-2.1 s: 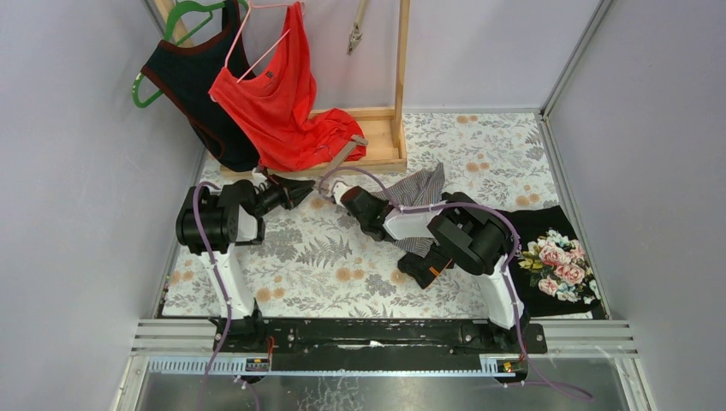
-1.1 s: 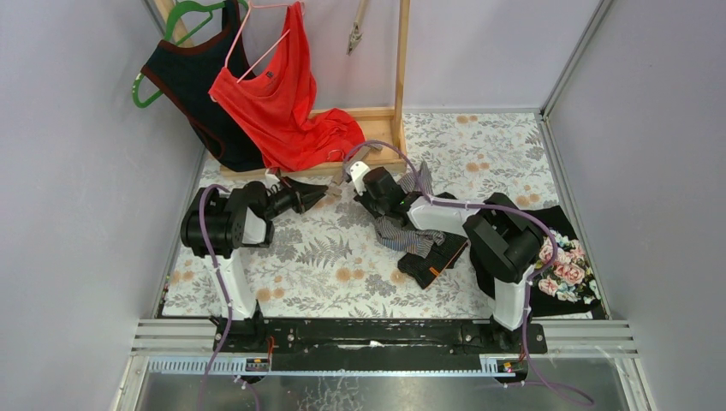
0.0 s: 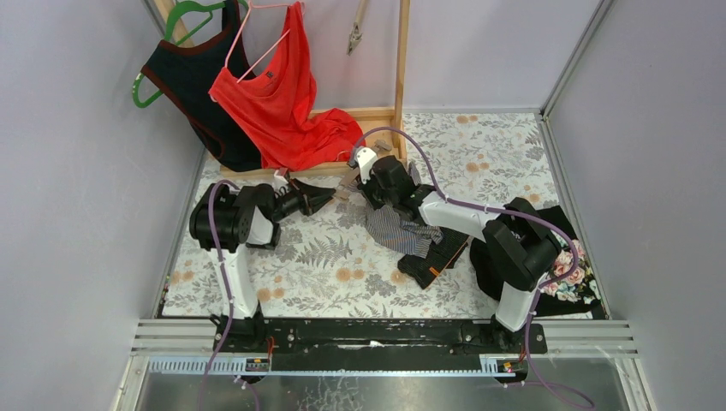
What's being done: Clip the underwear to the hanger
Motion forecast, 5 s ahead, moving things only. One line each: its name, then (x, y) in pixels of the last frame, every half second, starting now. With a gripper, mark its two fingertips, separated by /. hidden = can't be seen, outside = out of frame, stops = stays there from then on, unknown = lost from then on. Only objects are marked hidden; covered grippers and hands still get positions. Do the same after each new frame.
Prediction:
wooden clip hanger: (363, 168) (363, 168) (364, 167) (364, 167) (366, 167) (370, 168) (374, 170) (376, 171) (378, 174) stops
robot's right gripper: (363, 194)/(363, 194) (362, 194)/(362, 194) (361, 198)/(361, 198) (363, 200)/(363, 200) (361, 202)/(361, 202) (361, 205)/(361, 205) (363, 205)/(363, 205) (363, 209)/(363, 209) stops

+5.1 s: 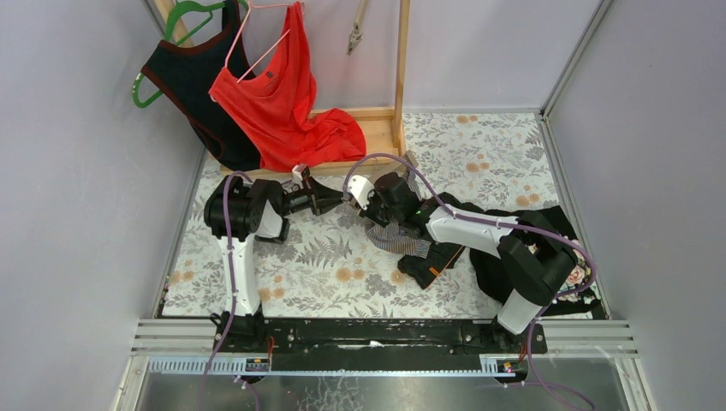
wooden clip hanger: (381, 178) (381, 178) (375, 175) (350, 161) (348, 161) (347, 160) (345, 160) (343, 162) (341, 162) (343, 162) (347, 160)
robot's left gripper: (346, 195)/(346, 194) (346, 194)/(346, 193) (342, 193)/(342, 193) (319, 181)/(319, 181) (318, 182)/(318, 181) (317, 181)/(317, 180) (314, 180)/(314, 180) (314, 181)/(313, 181) (313, 182)/(313, 182) (313, 182)/(313, 182) (320, 181)/(320, 180)
robot's right gripper: (366, 211)/(366, 211) (370, 214)/(370, 214) (374, 211)/(374, 211) (374, 224)/(378, 217) (368, 235)/(376, 221) (356, 242)/(361, 227) (363, 243)/(364, 227) (364, 243)/(362, 227) (363, 235)/(362, 230) (356, 218)/(356, 218) (358, 209)/(358, 209)

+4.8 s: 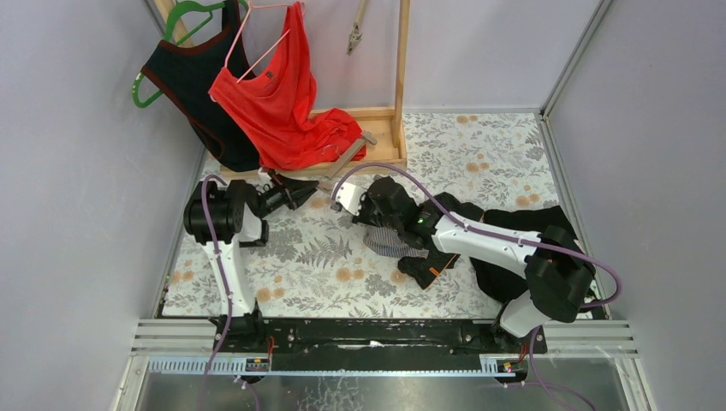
wooden clip hanger: (346, 160) (349, 160) (352, 165) (354, 168) (355, 169) stops
robot's left gripper: (317, 181)/(317, 181) (320, 182)/(320, 182) (324, 187)/(323, 186) (327, 188)/(326, 188) (327, 188)/(327, 188) (329, 188)/(329, 187) stops
robot's right gripper: (359, 204)/(359, 204) (360, 213)/(360, 213) (359, 202)/(359, 202) (351, 195)/(351, 195) (346, 199)/(346, 199) (346, 198)/(346, 198) (347, 198)/(347, 198) (338, 199)/(338, 199) stops

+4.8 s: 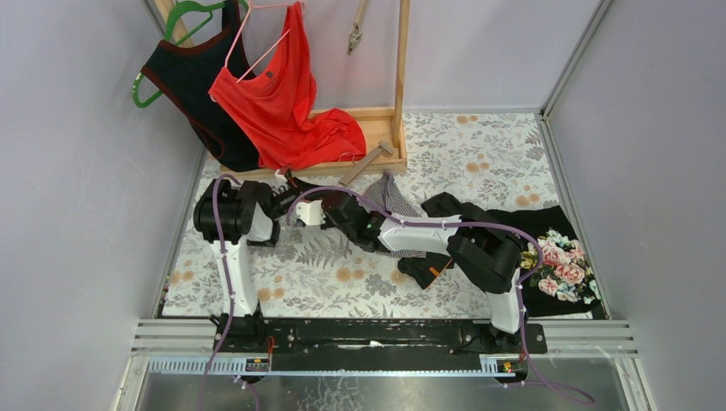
robot's left gripper: (333, 188)/(333, 187) (333, 188)/(333, 187) (333, 188)/(333, 187) (334, 192)/(332, 184) (335, 196)/(332, 184) (333, 199)/(330, 187) (313, 199)/(309, 187) (306, 182)/(305, 170) (305, 187)/(306, 174) (327, 197)/(332, 183) (336, 200)/(342, 187)
robot's right gripper: (339, 198)/(339, 198) (340, 199)/(340, 199) (340, 199)/(340, 199) (338, 198)/(339, 196) (336, 206)/(340, 188) (352, 176)/(371, 154) (367, 189)/(389, 172) (356, 207)/(376, 192) (352, 217)/(371, 202) (357, 195)/(379, 180) (365, 199)/(388, 184)

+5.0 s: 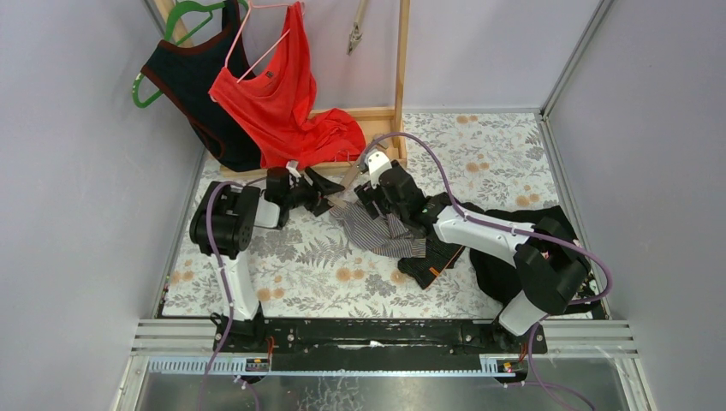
wooden clip hanger: (357, 171) (357, 170) (357, 173) (354, 176) (348, 180) (343, 184) (341, 188) (334, 184) (329, 180) stops
robot's left gripper: (337, 199)/(343, 187) (344, 186)/(344, 185) (344, 190)/(345, 189) (342, 198)/(342, 197) (342, 193)/(342, 192) (329, 202)/(330, 201) (327, 210)/(327, 208) (321, 202)/(321, 201) (318, 195)/(318, 194) stops
robot's right gripper: (365, 200)/(389, 185) (371, 199)/(394, 185) (380, 175)/(403, 167) (381, 181)/(402, 176) (380, 186)/(401, 181) (377, 190)/(397, 186) (371, 188)/(390, 184) (347, 219)/(362, 207) (341, 237)/(351, 219) (332, 250)/(338, 230) (330, 243)/(334, 228)

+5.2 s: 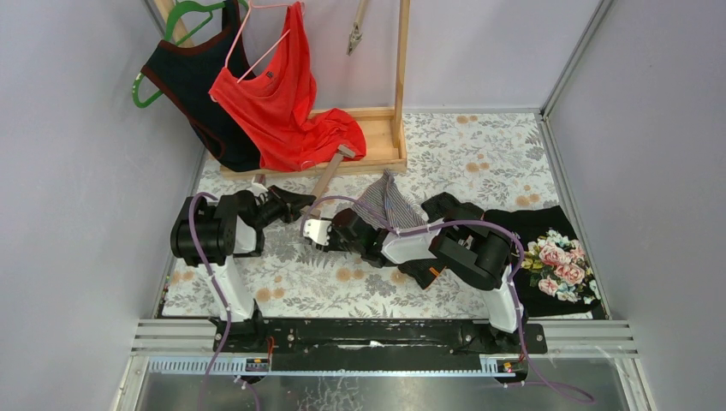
wooden clip hanger: (324, 179) (324, 179) (323, 179) (323, 179) (326, 178) (330, 177) (332, 177) (335, 178) (337, 178) stops
robot's left gripper: (313, 197)/(313, 196) (313, 197)/(313, 196) (312, 197)/(312, 196) (311, 198)/(311, 196) (313, 196)/(313, 195) (320, 196)/(320, 195) (322, 198)/(323, 197) (324, 198)/(325, 196) (327, 197)/(328, 196) stops
robot's right gripper: (329, 238)/(331, 227) (331, 235)/(335, 223) (331, 232)/(333, 225) (333, 230)/(333, 230) (333, 222)/(333, 222) (334, 220)/(334, 220) (335, 216)/(335, 216) (335, 216)/(335, 216) (334, 214)/(334, 214) stops

